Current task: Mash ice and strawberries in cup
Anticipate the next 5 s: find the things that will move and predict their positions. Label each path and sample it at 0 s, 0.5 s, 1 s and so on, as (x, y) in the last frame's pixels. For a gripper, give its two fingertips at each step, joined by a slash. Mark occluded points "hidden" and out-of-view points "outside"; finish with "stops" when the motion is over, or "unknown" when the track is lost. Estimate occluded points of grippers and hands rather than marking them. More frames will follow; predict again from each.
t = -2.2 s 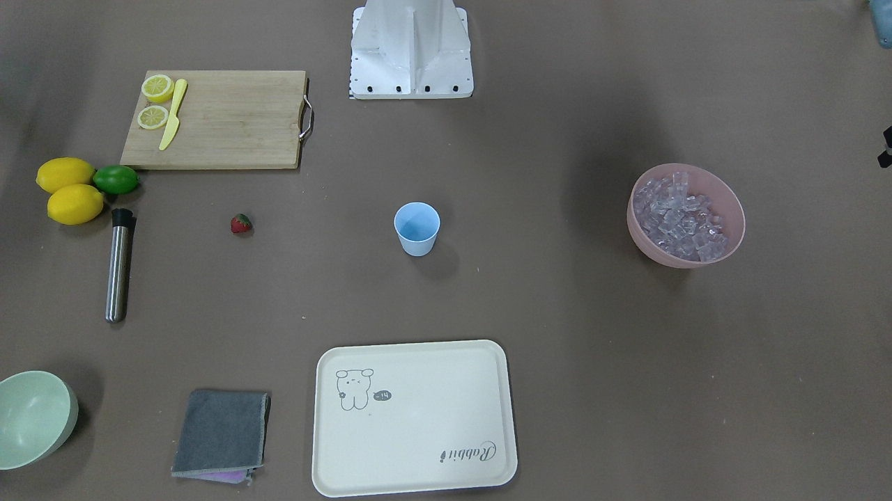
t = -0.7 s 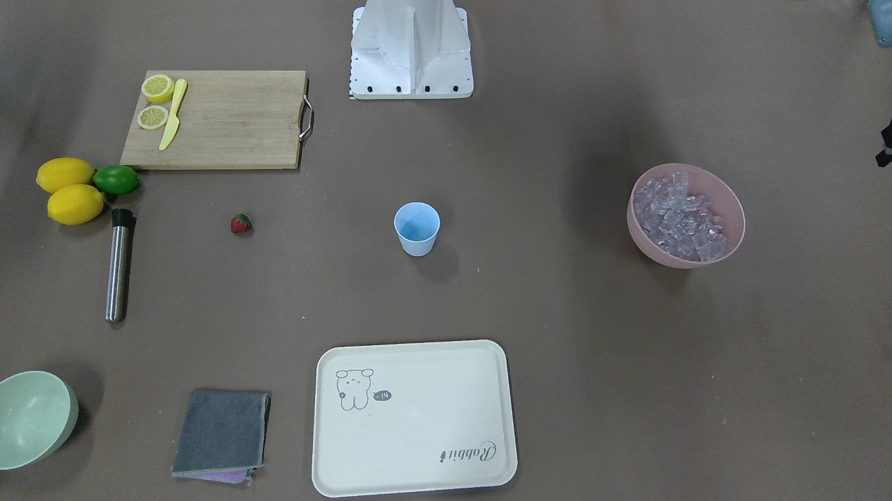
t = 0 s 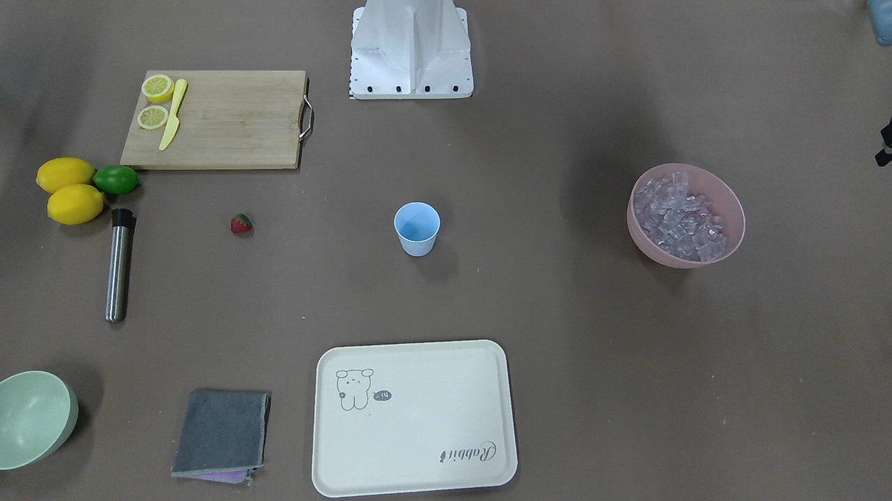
robot's left gripper: outside/(882, 162) outside/(882, 162) outside/(862, 163) (831, 172)/(775, 165) (747, 195)/(697, 188) (710, 205)/(667, 199) (699, 208)/(659, 202) (696, 207)/(657, 202) stops

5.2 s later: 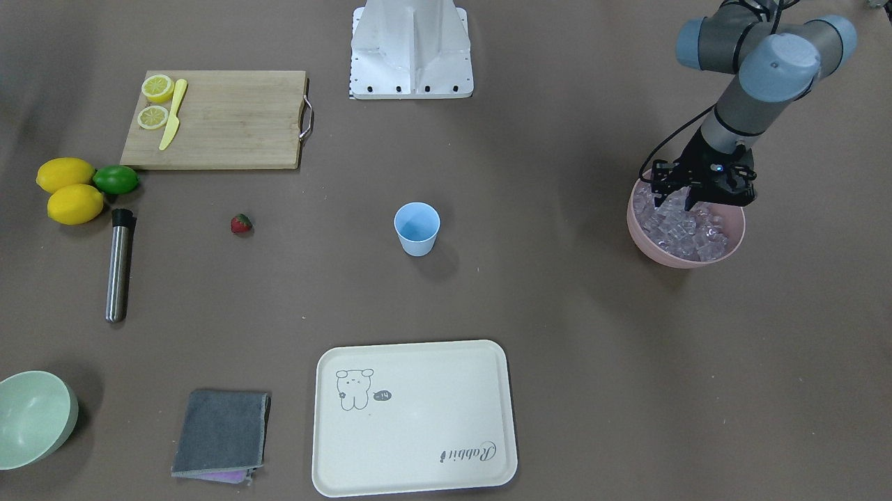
clear ice cube: (675, 203) (680, 204) (683, 206) (686, 207) (602, 207) (518, 207) (433, 207) (424, 218) (417, 230) stops
robot's left gripper: (688, 208)/(657, 204) (690, 208)/(668, 205) (698, 208)/(679, 205) (695, 210)/(676, 208) (635, 220)/(614, 217) (527, 214)/(506, 211) (447, 211)/(426, 209) (429, 215)/(409, 213) (460, 217)/(411, 213) (546, 219)/(493, 214) (648, 221)/(594, 217)

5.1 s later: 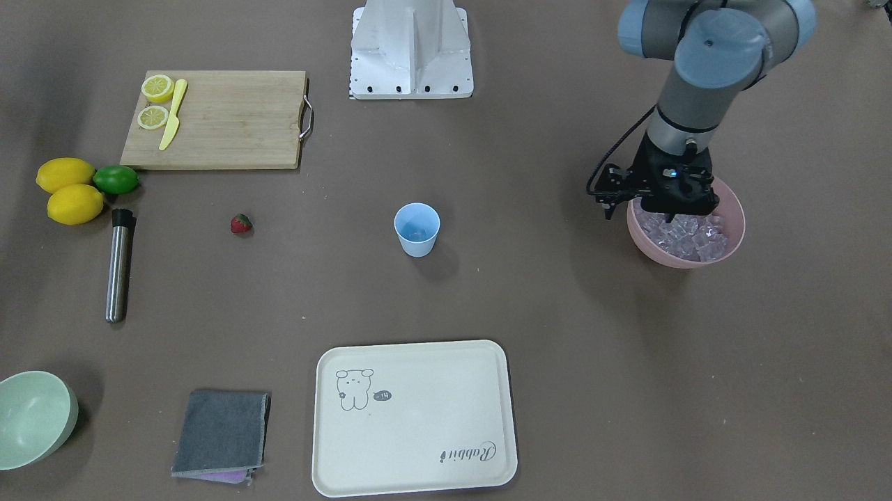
clear ice cube: (668, 206) (668, 206) (668, 206) (668, 206) (669, 205) (671, 204) (673, 203) (683, 195) (587, 195) (475, 196) (431, 206)
robot's left gripper: (662, 220)/(607, 217) (725, 205)/(671, 206) (706, 206)/(656, 207) (702, 209)/(653, 209) (694, 206)/(647, 207) (692, 207)/(650, 209) (685, 205)/(660, 206) (699, 197)/(671, 198) (613, 198)/(584, 198) (495, 197)/(466, 197) (435, 210)/(407, 211)

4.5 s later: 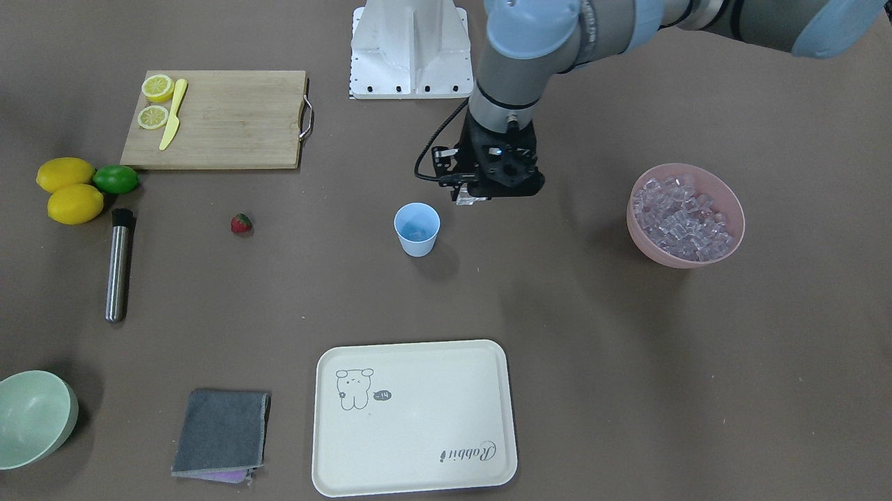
clear ice cube: (470, 196) (429, 206) (416, 217) (420, 227) stops
robot's left gripper: (491, 198)/(462, 198) (434, 210)/(406, 211) (441, 212)/(397, 213) (467, 208)/(413, 208) (561, 202)/(505, 199) (642, 198)/(584, 195) (660, 191)/(602, 190) stops
robot's right gripper: outside outside outside (4, 150)/outside (83, 175)/(25, 188) (211, 191)/(157, 196) (250, 200)/(199, 204) (258, 214)/(212, 217) (259, 223)/(218, 226) (254, 229)/(228, 231) (251, 225)/(233, 227)

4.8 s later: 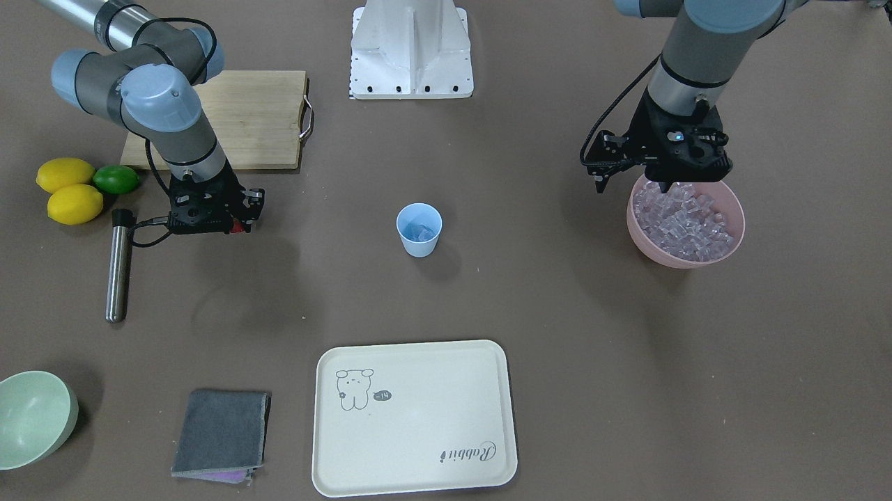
red strawberry: (238, 224) (282, 210) (322, 200) (358, 200) (393, 199) (418, 204) (420, 219) (414, 234) stops
robot's left gripper: (660, 190)/(602, 190) (660, 190)/(602, 191) (668, 192)/(609, 193) (675, 195)/(617, 194) (678, 195)/(620, 193) (675, 196)/(617, 194) (676, 197)/(617, 195) (679, 197)/(620, 195) (707, 198)/(647, 198) (747, 190)/(684, 188) (757, 190)/(694, 190)
robot's right gripper: (248, 230)/(230, 231) (278, 217)/(259, 220) (354, 197)/(334, 200) (411, 195)/(392, 196) (423, 199)/(404, 199) (430, 214)/(412, 214) (437, 223)/(411, 222) (440, 222)/(387, 220) (360, 205)/(305, 204) (249, 228)/(190, 227) (172, 261)/(113, 261)

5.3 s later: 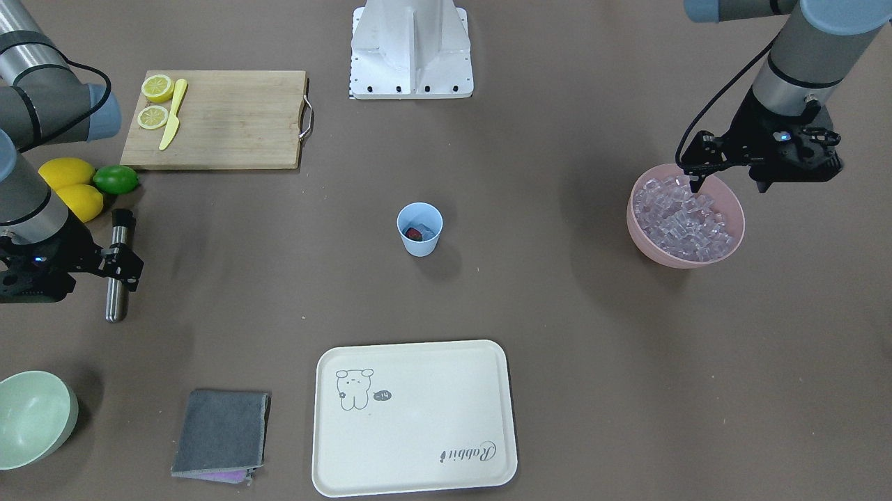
steel muddler with black tip: (118, 264) (118, 264) (118, 264) (117, 265) (109, 265) (120, 262) (187, 250) (307, 231) (355, 201) (398, 178) (424, 177)
robot's left gripper: (758, 189)/(696, 189) (759, 189)/(696, 189) (758, 188)/(696, 188) (758, 187)/(696, 187) (763, 187)/(699, 188) (763, 186)/(699, 187) (761, 187)/(698, 188) (763, 189)/(699, 189) (787, 179)/(723, 182) (803, 165)/(740, 170) (802, 161)/(740, 166)
robot's right gripper: (134, 286)/(76, 287) (114, 292)/(58, 293) (138, 293)/(88, 297) (142, 287)/(99, 293) (125, 290)/(106, 293) (114, 287)/(97, 290) (202, 263)/(184, 268) (322, 236)/(304, 242) (392, 195)/(374, 203) (406, 184)/(388, 194) (440, 184)/(421, 194)

